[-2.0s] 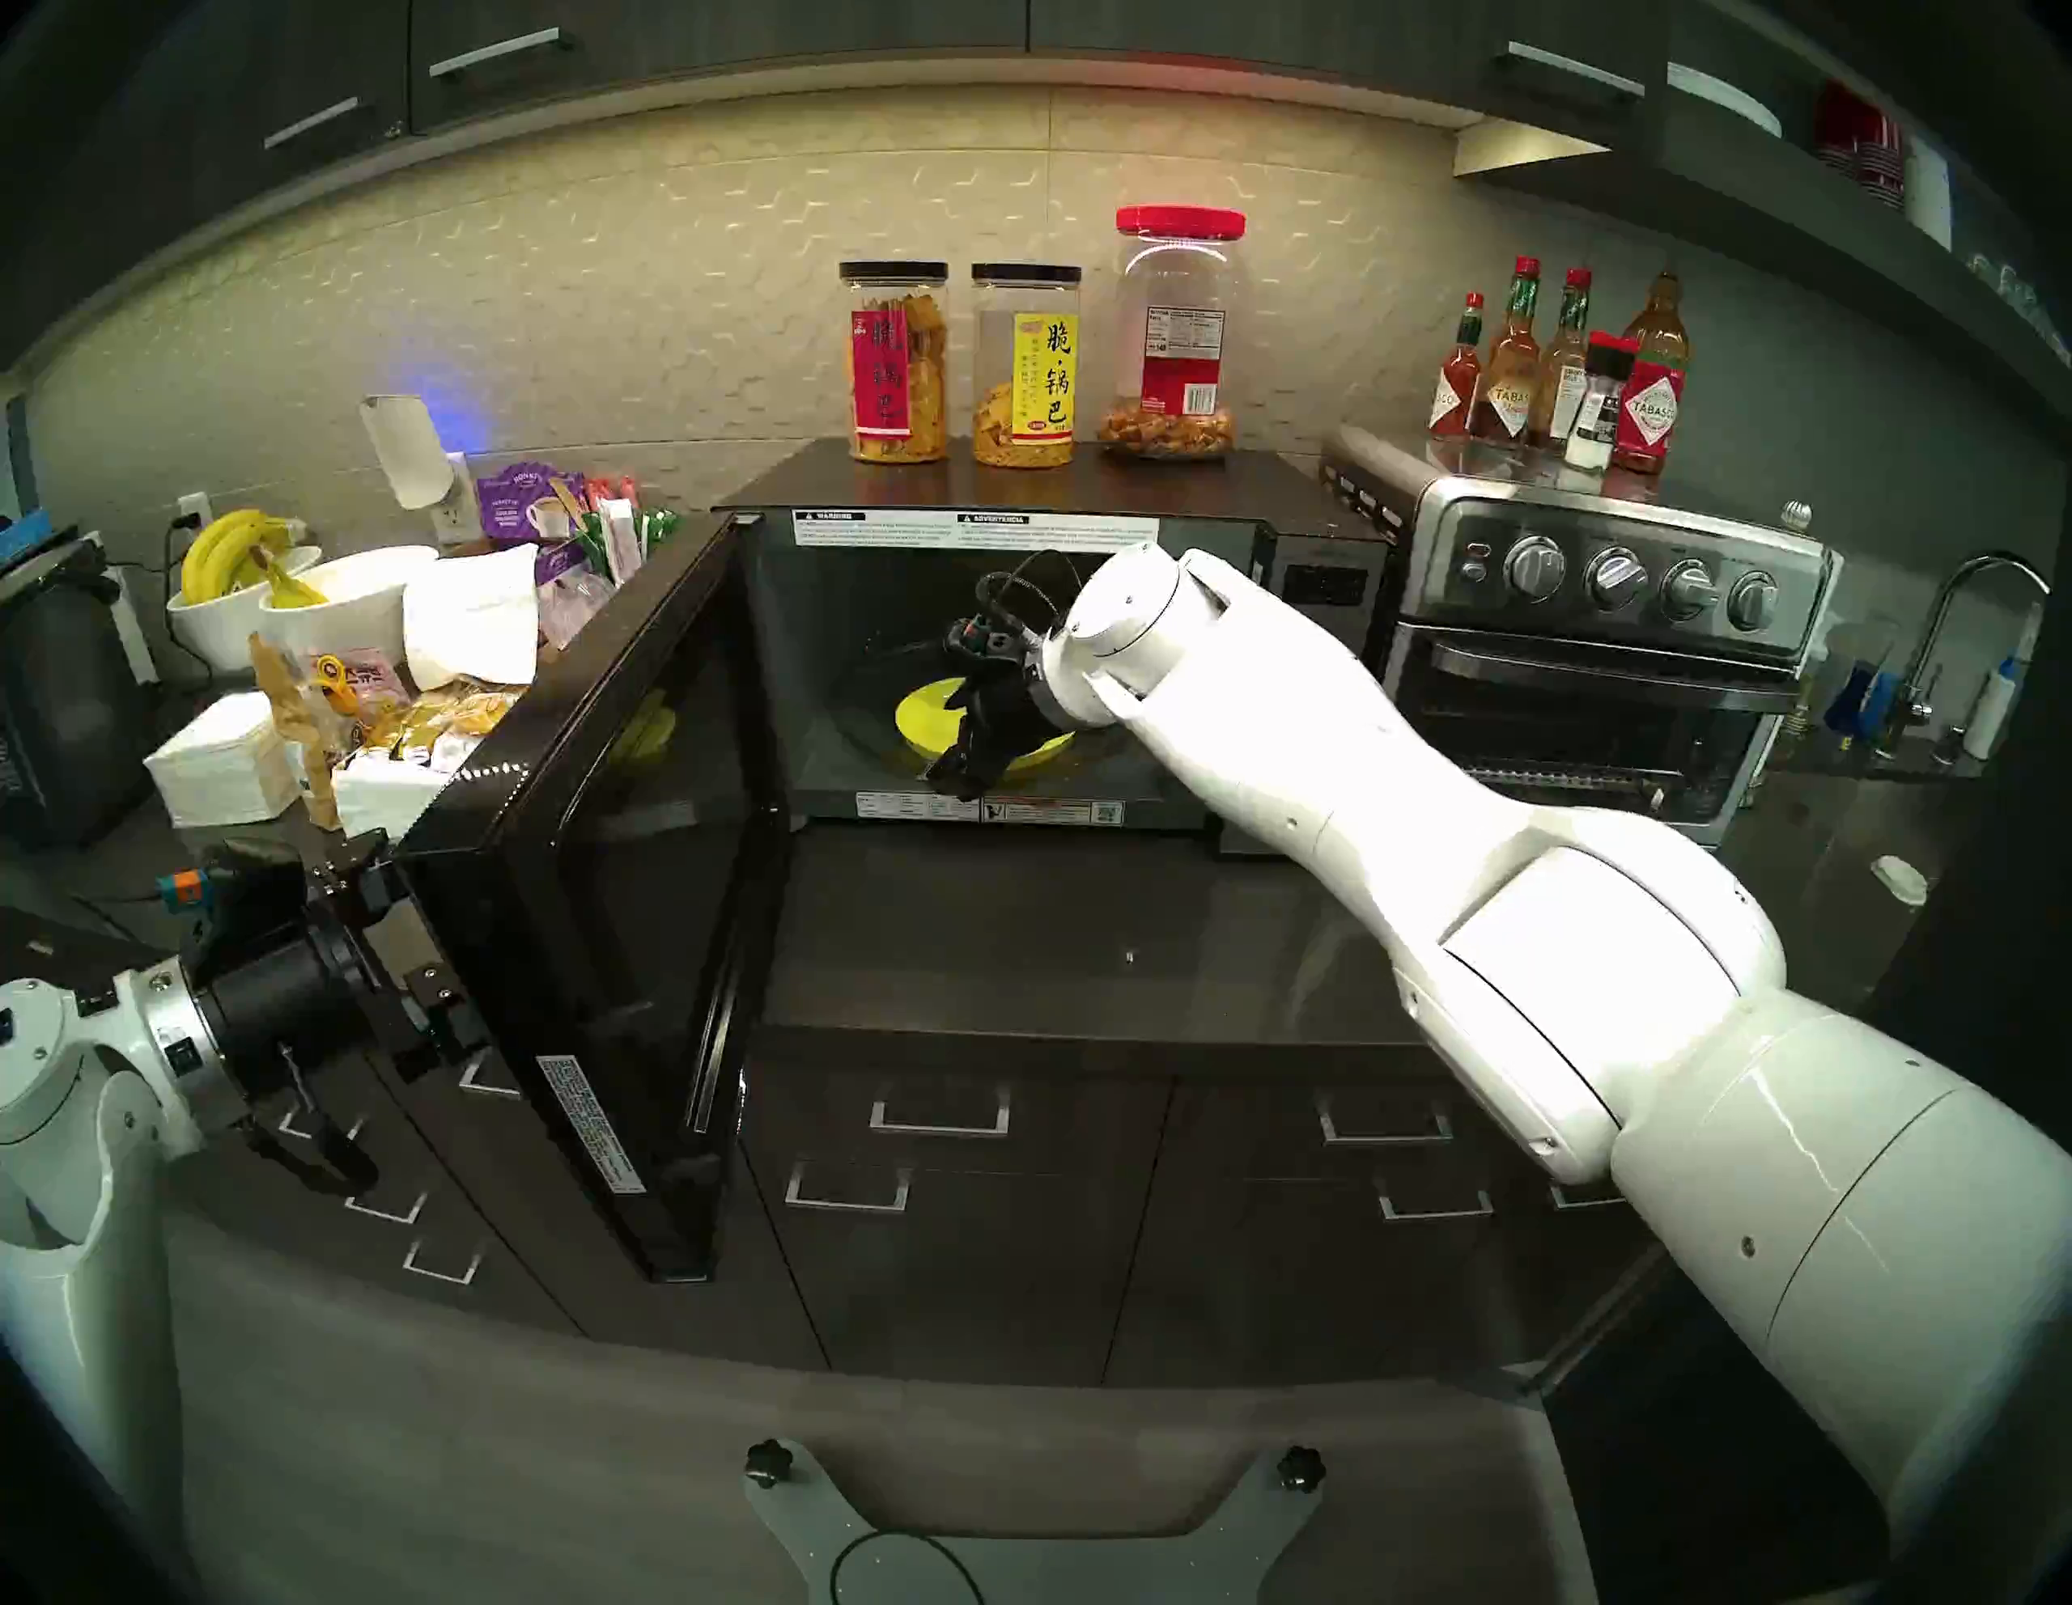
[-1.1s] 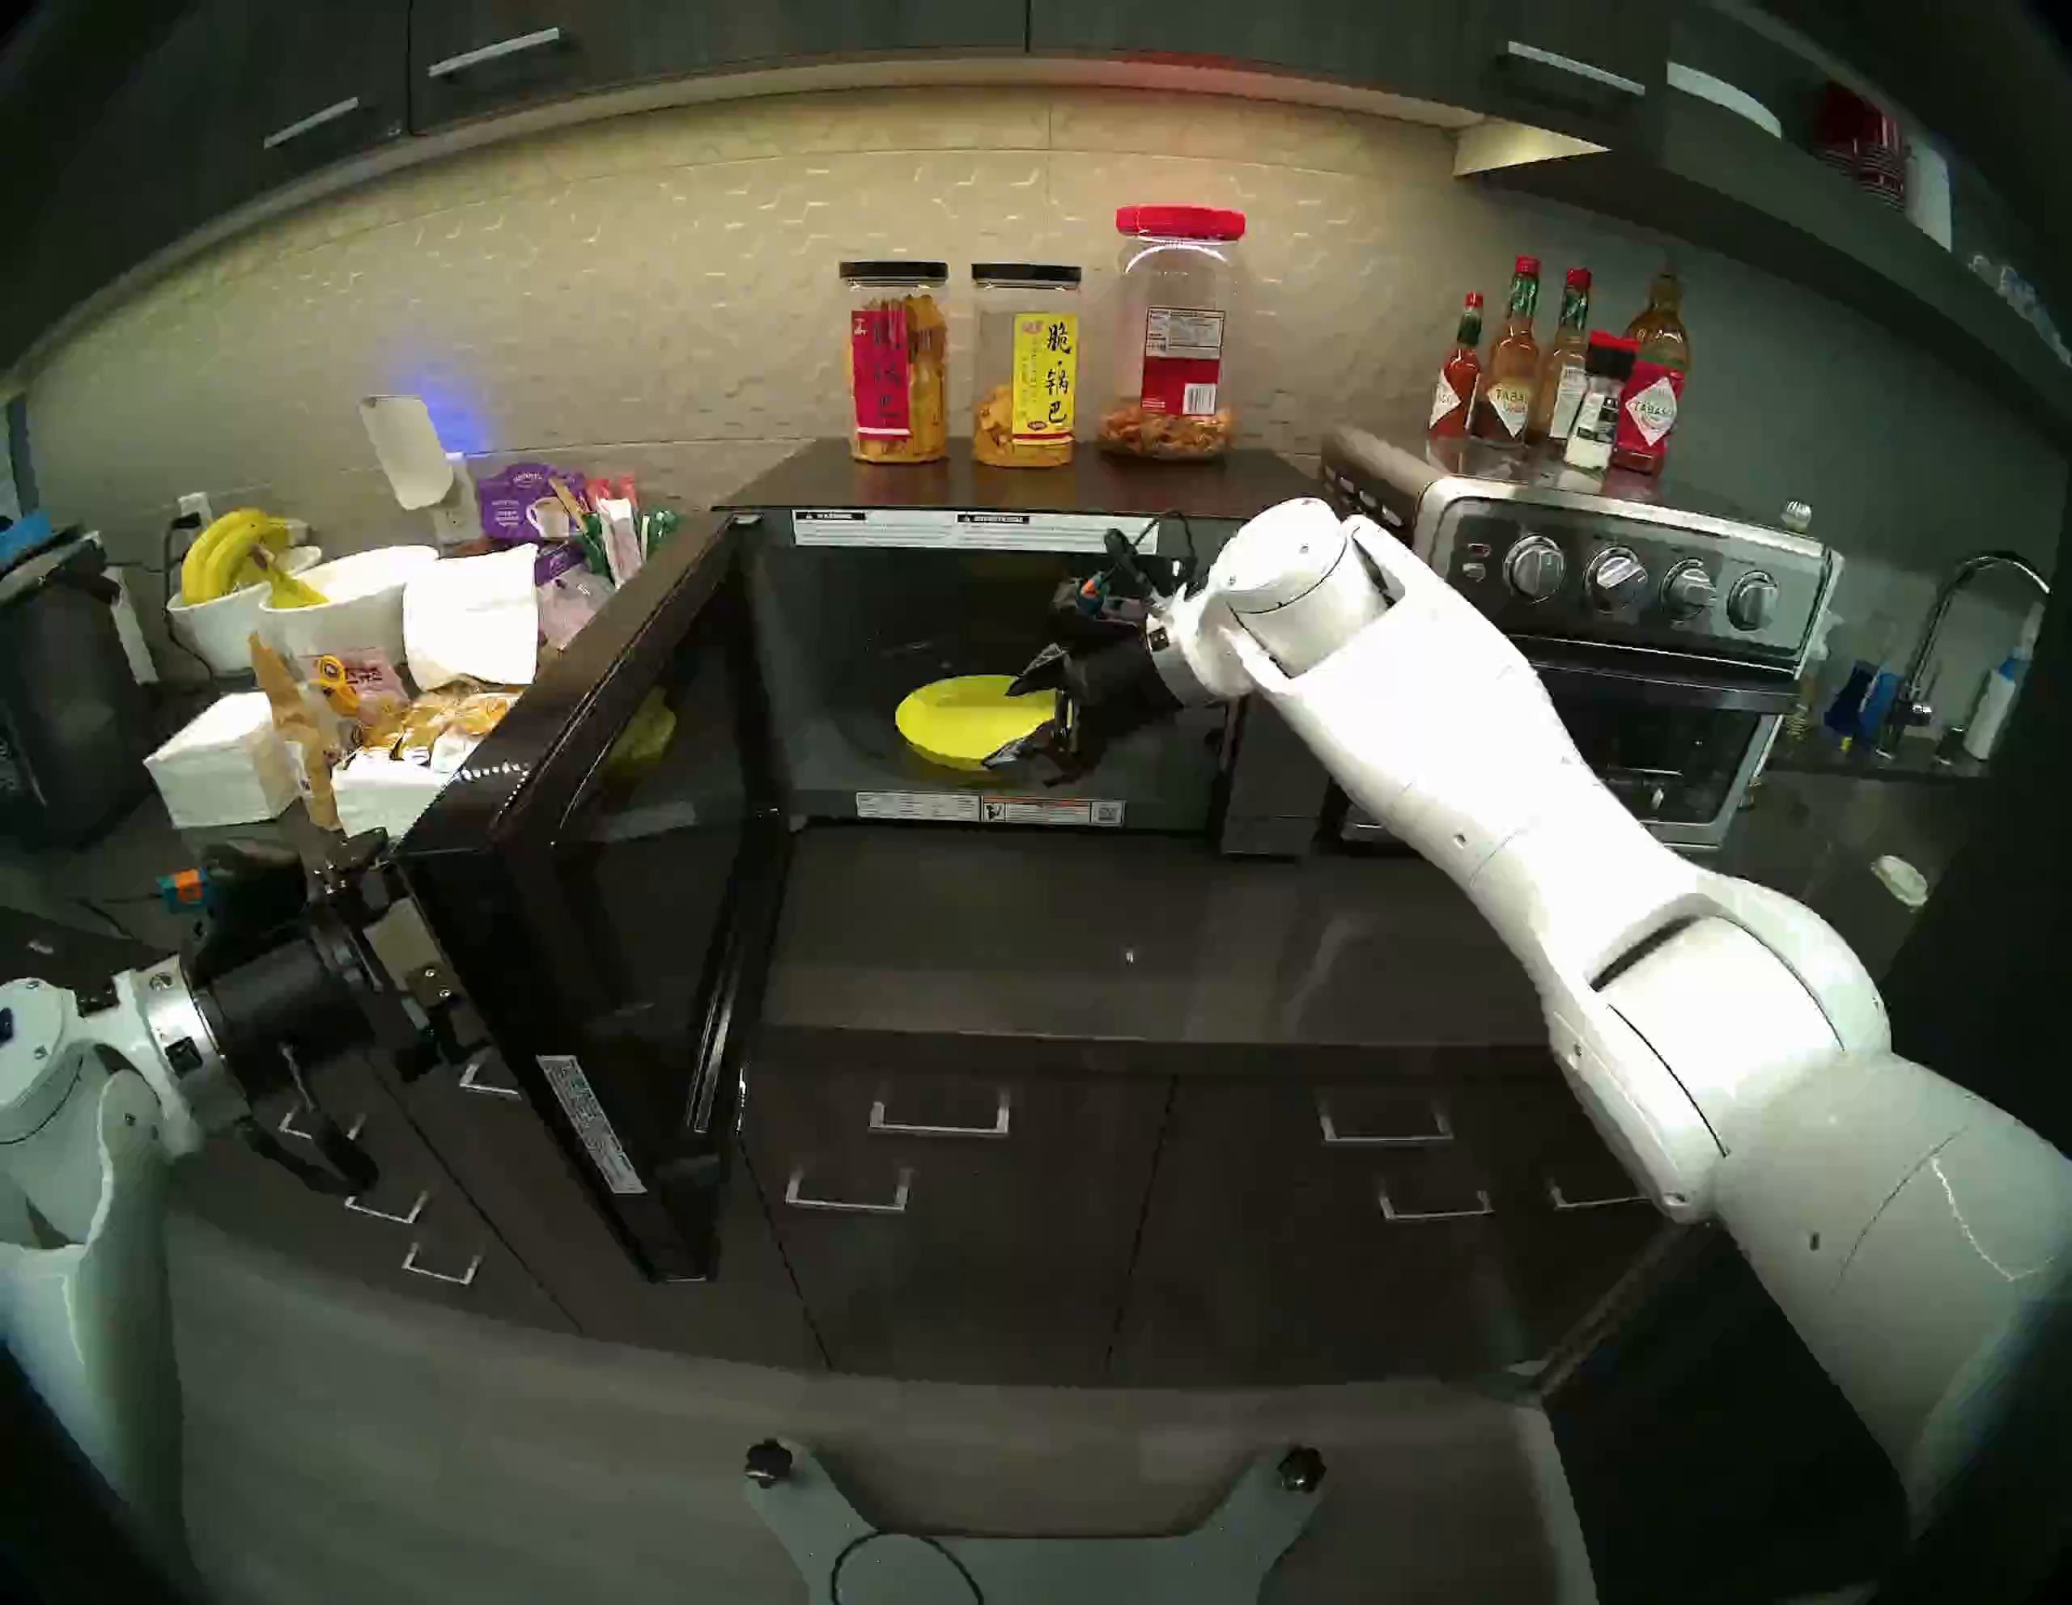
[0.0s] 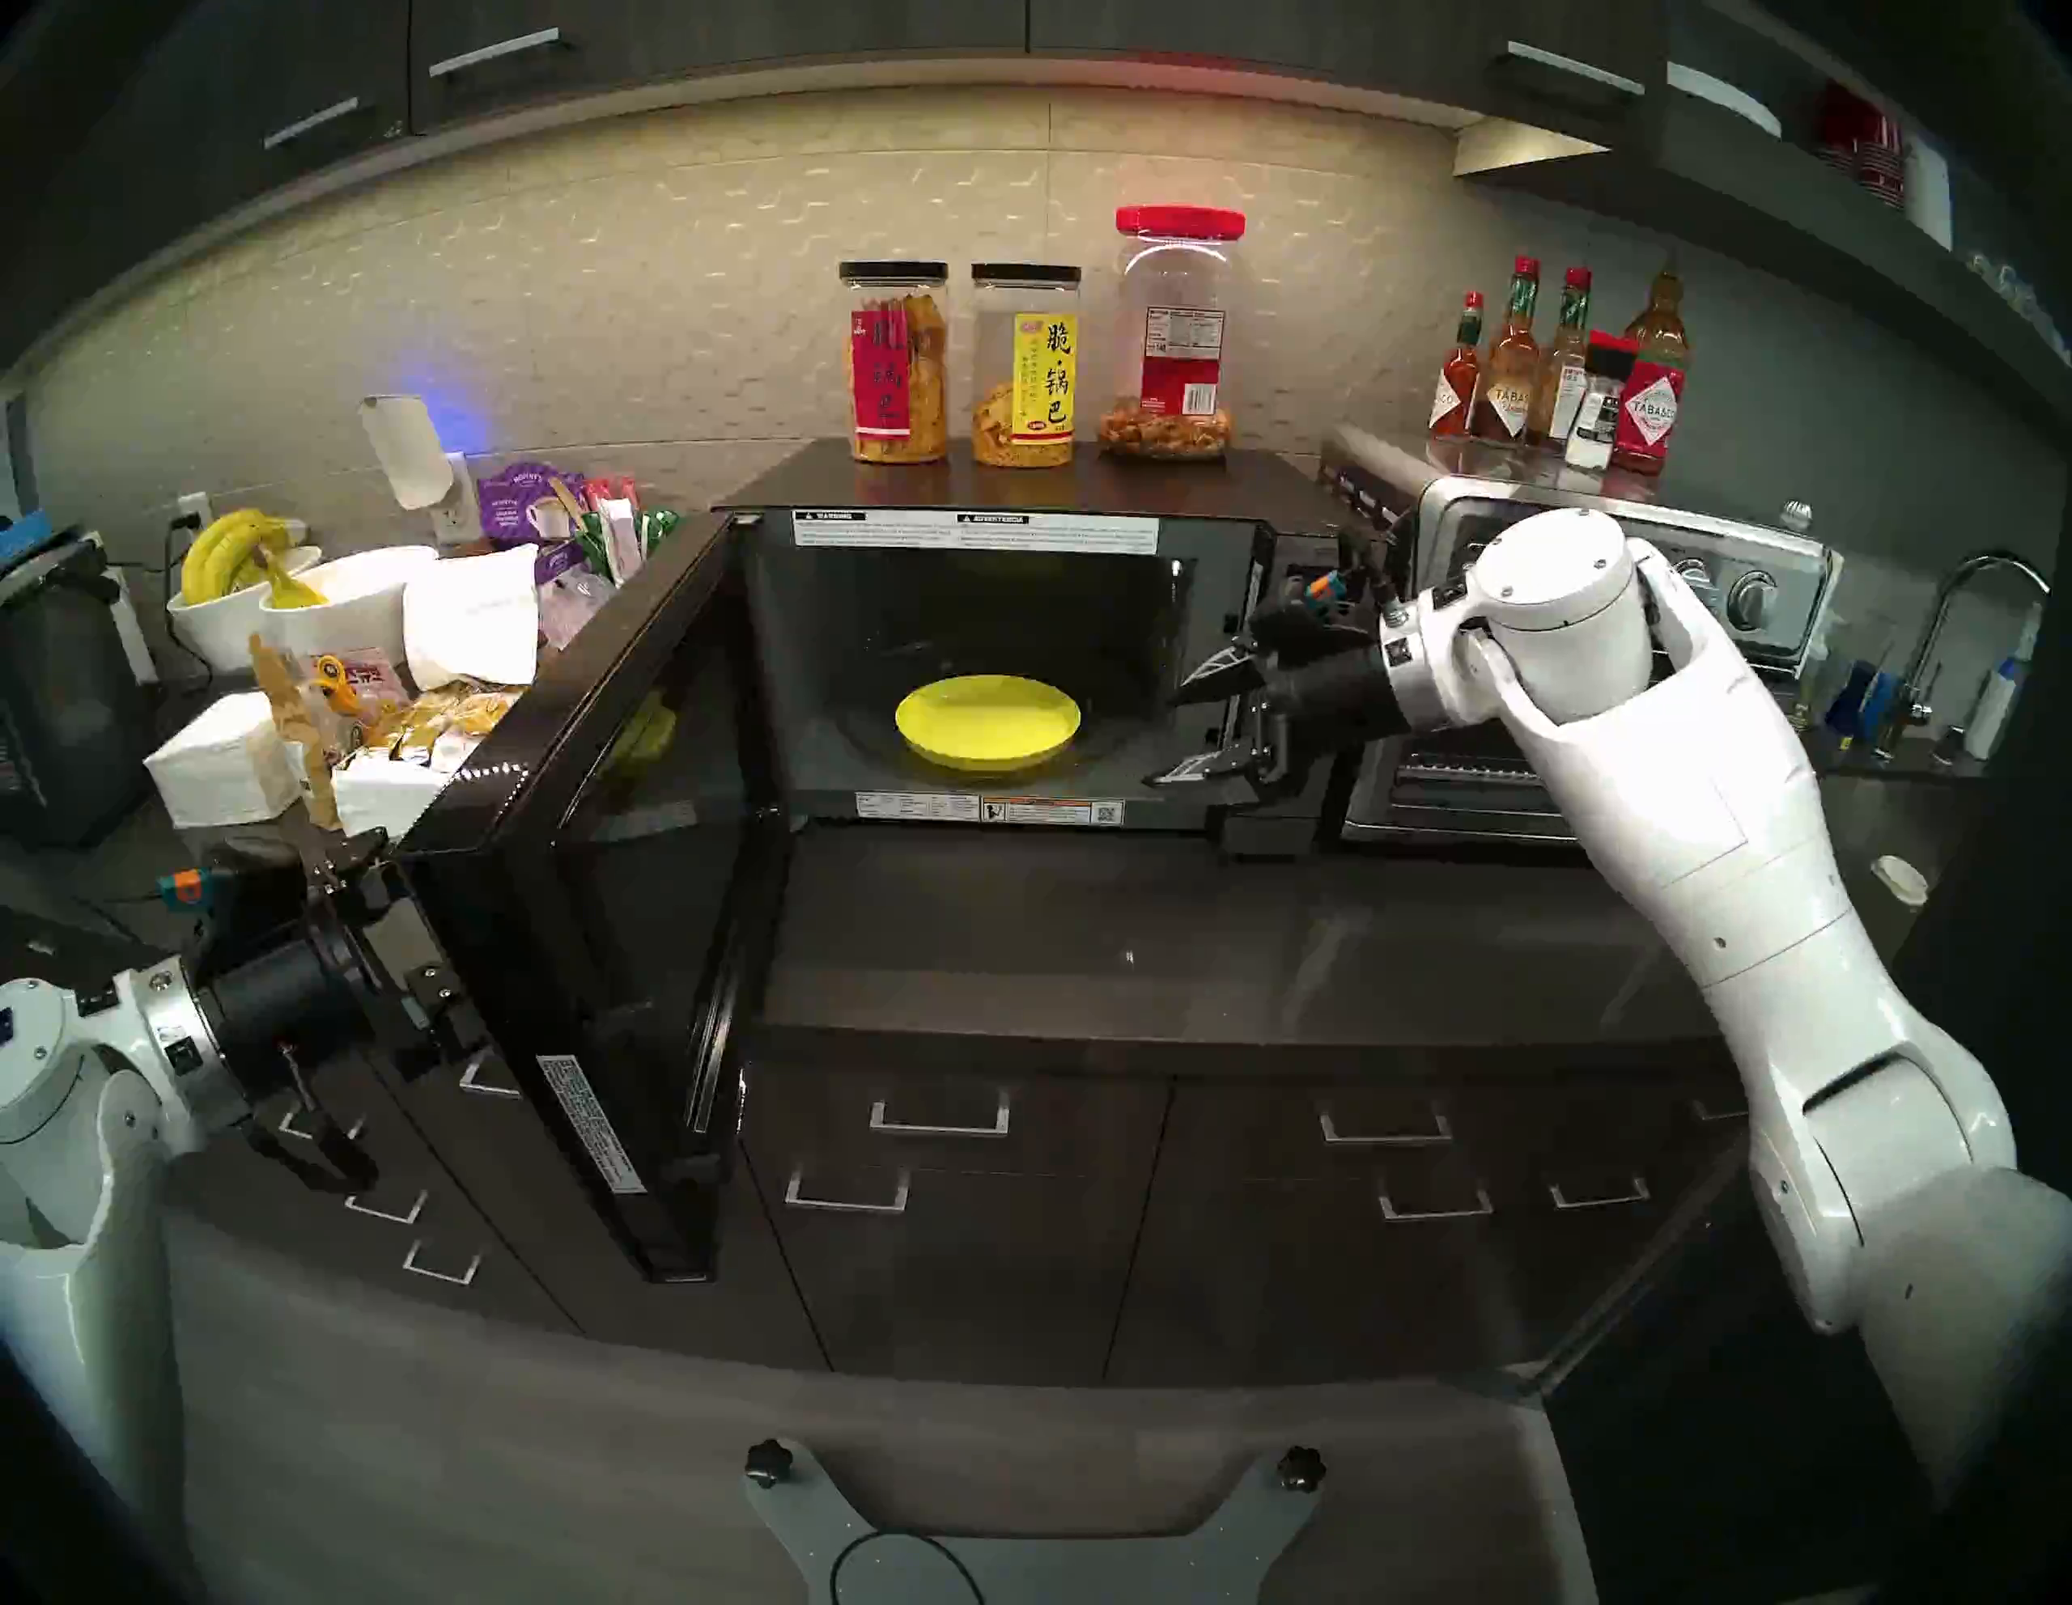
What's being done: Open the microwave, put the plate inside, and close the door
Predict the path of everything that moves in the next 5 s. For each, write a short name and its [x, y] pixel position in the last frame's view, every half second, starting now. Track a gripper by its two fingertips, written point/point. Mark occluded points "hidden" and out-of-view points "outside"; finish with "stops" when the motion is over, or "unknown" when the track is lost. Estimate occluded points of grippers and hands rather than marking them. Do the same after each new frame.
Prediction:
left gripper: [492, 848]/[544, 961] [492, 848]/[544, 961] [492, 848]/[544, 961] [492, 848]/[544, 961] [492, 848]/[544, 961] [492, 848]/[544, 961] [492, 848]/[544, 961] [491, 847]/[543, 961] [487, 845]/[538, 958] [444, 828]/[499, 929] [489, 796]/[544, 893]
right gripper: [1172, 689]/[1146, 780] [1282, 686]/[1253, 777] [1343, 725]/[1311, 796] [1415, 751]/[1376, 832] [1444, 773]/[1412, 858] stops

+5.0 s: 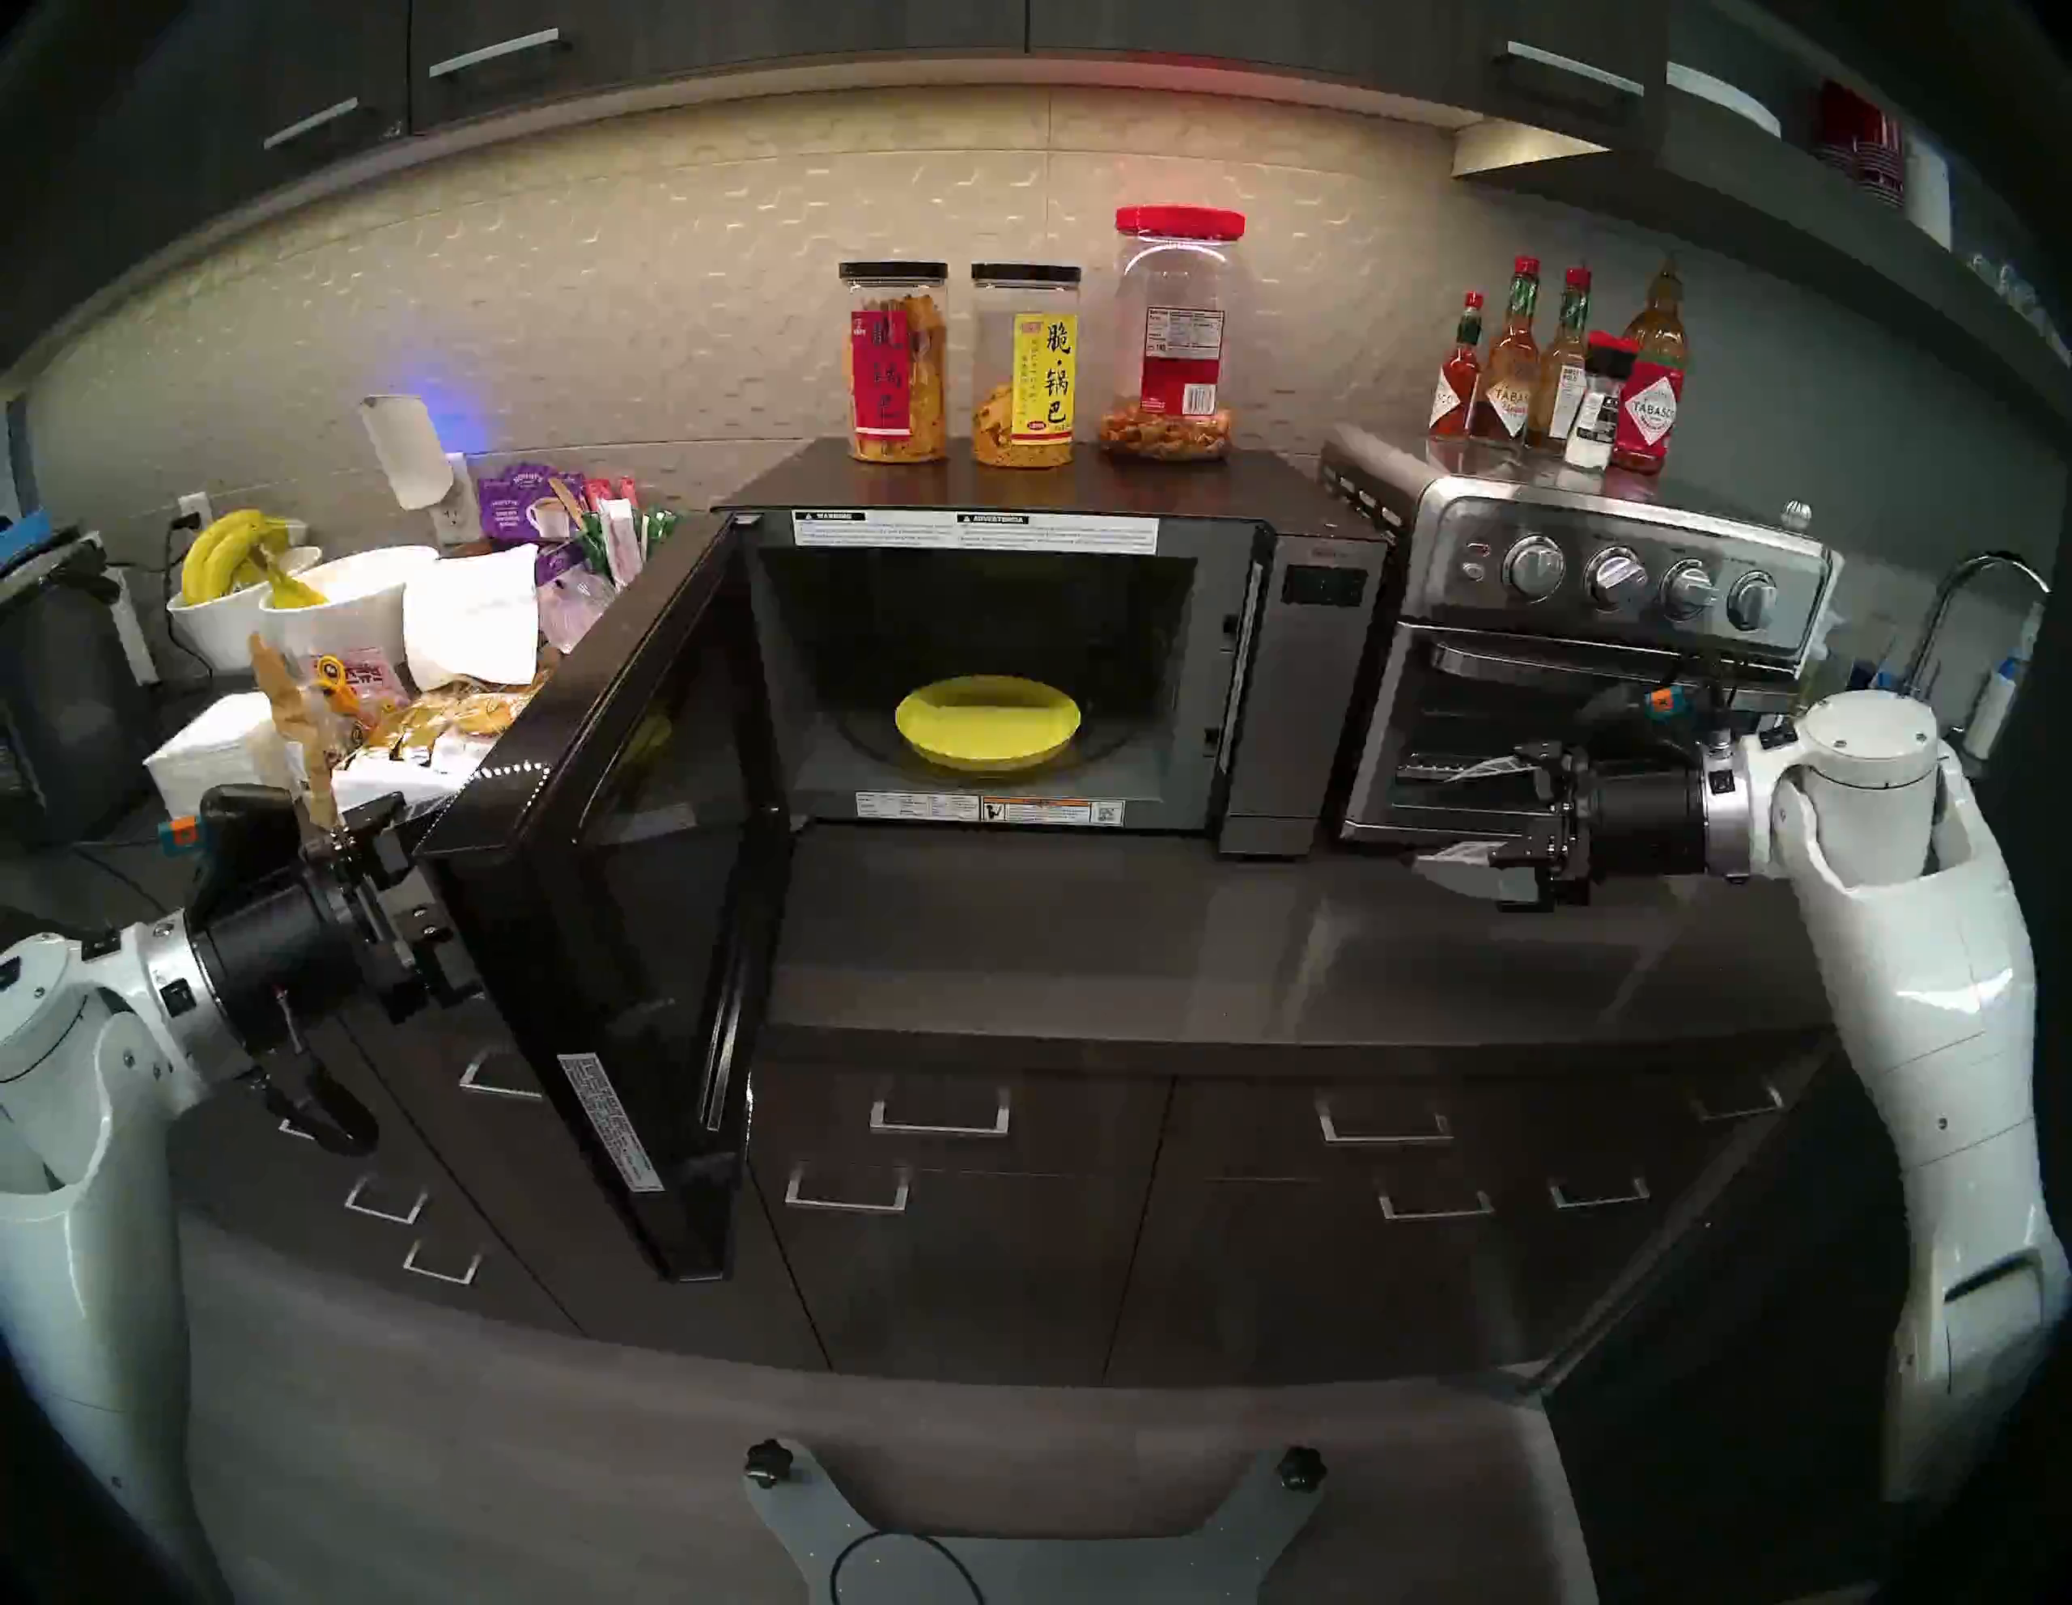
black microwave door: [641, 851] [741, 854] [860, 833] [949, 796] [978, 757] [988, 731] [988, 715] [988, 689] stops
left gripper: [489, 796]/[544, 893] [641, 806]/[690, 883] [752, 776]/[811, 832] [825, 747]/[903, 793] [868, 747]/[952, 786] [858, 731]/[942, 764] [842, 710]/[921, 737] [835, 693]/[910, 718] [835, 689]/[906, 715] [842, 689]/[913, 715] [845, 689]/[923, 717]

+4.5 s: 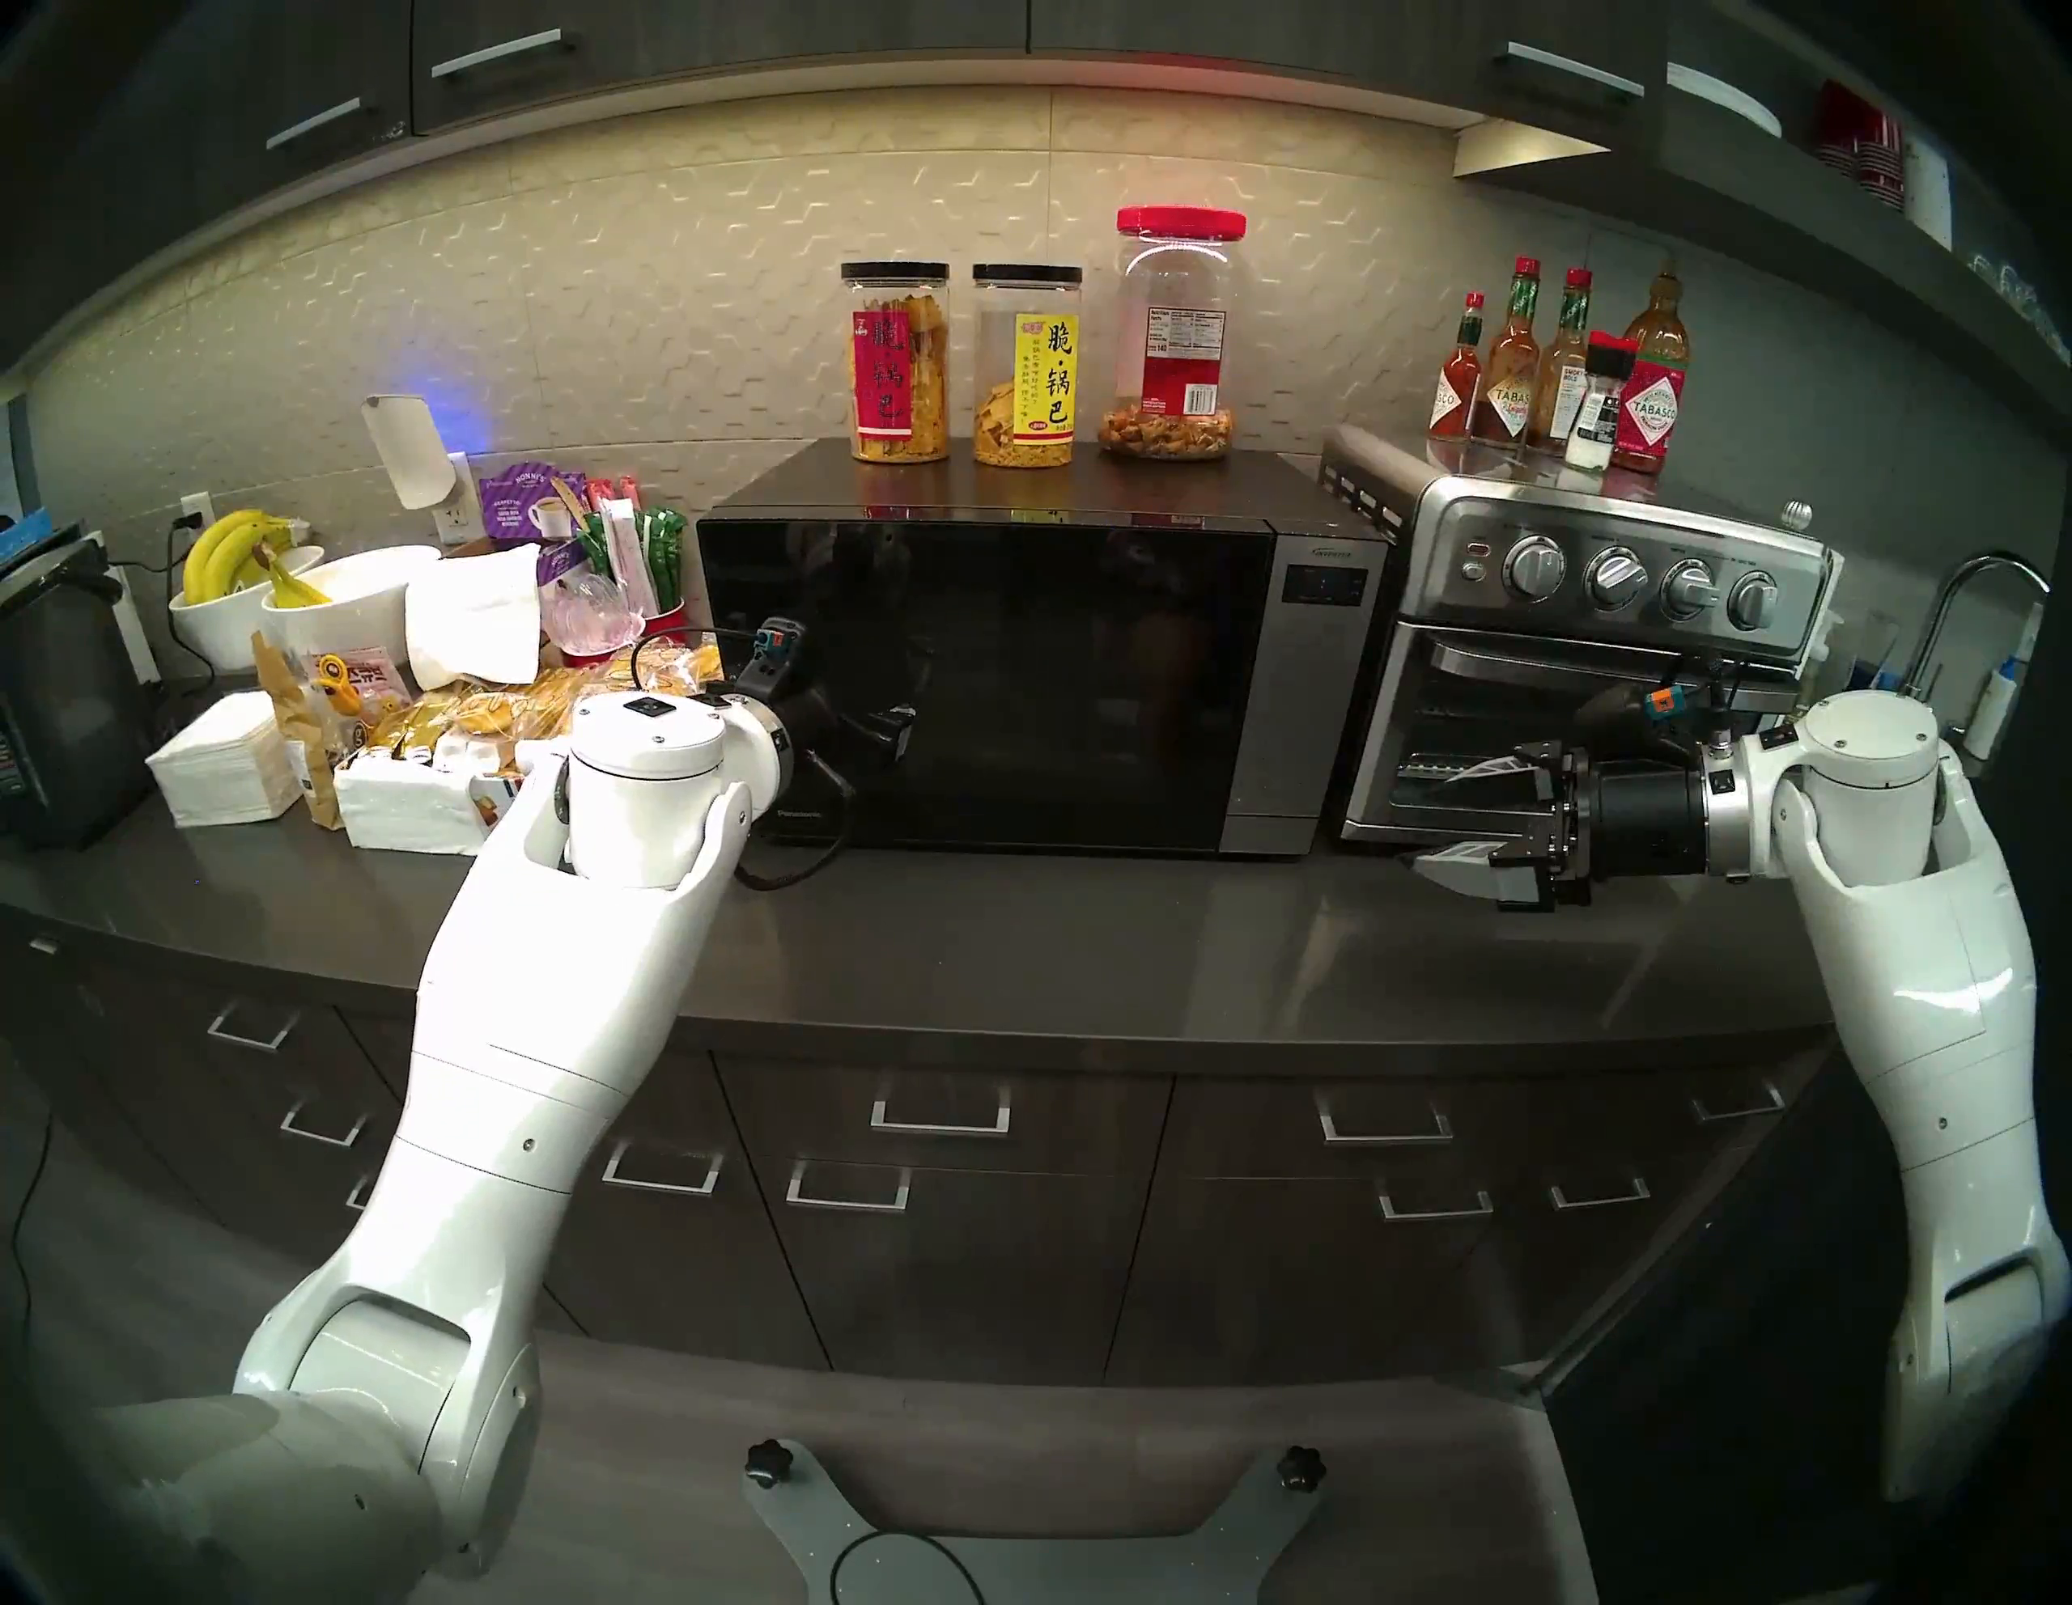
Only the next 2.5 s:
left gripper: [842, 689]/[913, 715] [845, 689]/[923, 717] [848, 689]/[934, 718] [812, 726]/[893, 769] [766, 772]/[839, 832] [738, 799]/[806, 870]

